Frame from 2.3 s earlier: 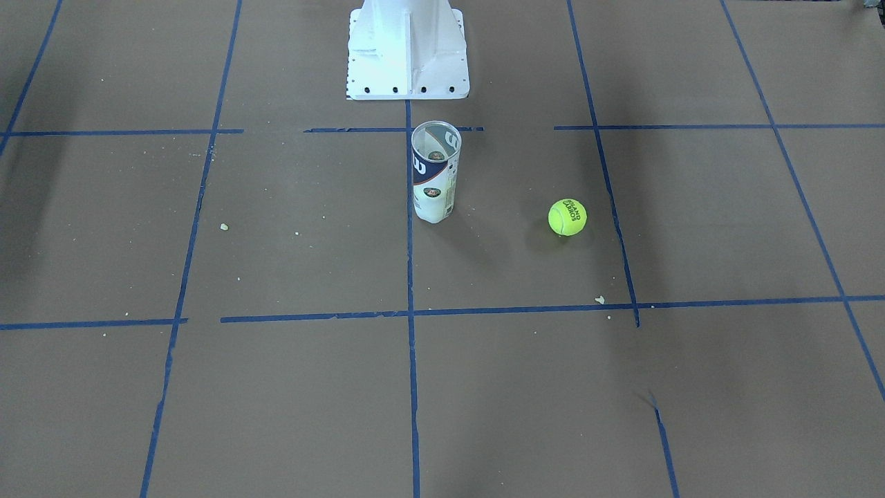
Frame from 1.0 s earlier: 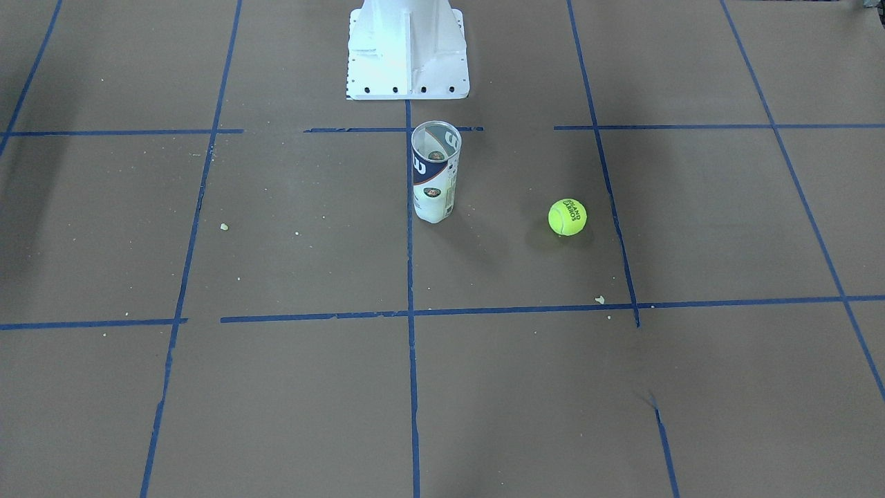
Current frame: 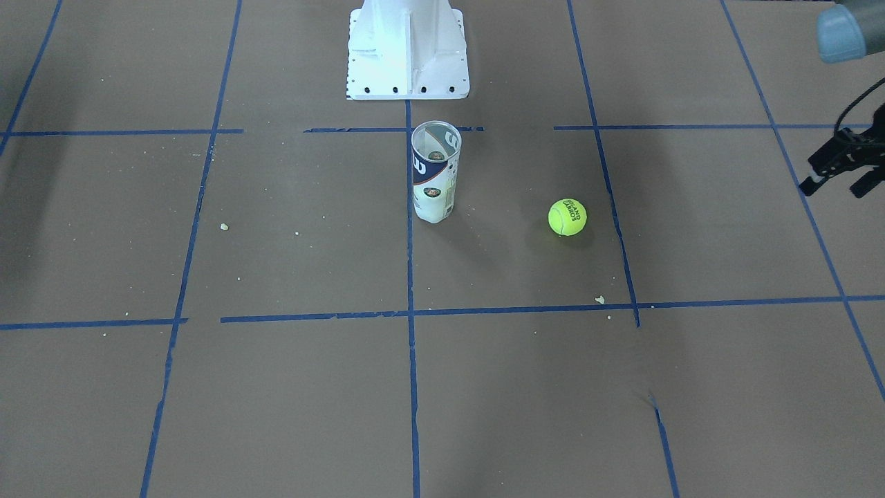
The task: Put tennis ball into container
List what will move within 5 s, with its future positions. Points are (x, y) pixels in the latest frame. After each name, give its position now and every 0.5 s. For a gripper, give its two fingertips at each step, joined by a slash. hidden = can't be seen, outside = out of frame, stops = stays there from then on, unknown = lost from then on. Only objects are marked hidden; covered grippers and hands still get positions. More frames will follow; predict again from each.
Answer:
yellow tennis ball: (567, 217) (567, 217) (567, 217) (567, 217) (567, 217) (566, 208) (566, 193) (531, 170) (494, 147) (457, 123) (446, 134)
robot's left gripper: (854, 196)/(807, 193) (707, 206)/(663, 209) (630, 214)/(588, 220) (599, 217)/(557, 225) (587, 213)/(546, 221) (578, 214)/(548, 220) (578, 193)/(547, 199) (560, 158)/(525, 166) (507, 116)/(470, 127) (469, 117)/(433, 130) (463, 115)/(424, 129)

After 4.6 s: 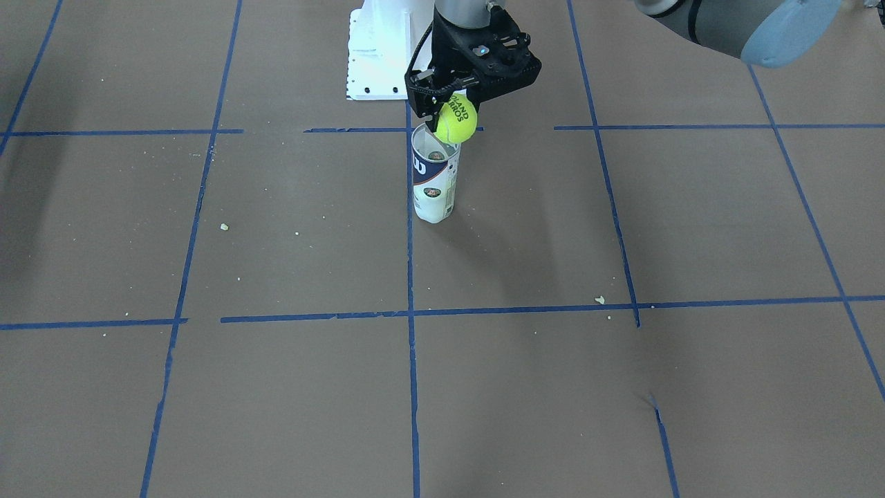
yellow tennis ball: (454, 120) (445, 135) (437, 149) stops
robot's left gripper: (468, 116)/(432, 130) (463, 115)/(423, 129) (469, 109)/(416, 126) (508, 117)/(452, 128) (626, 161)/(563, 161) (817, 212)/(751, 203) outside/(868, 203) outside outside outside outside

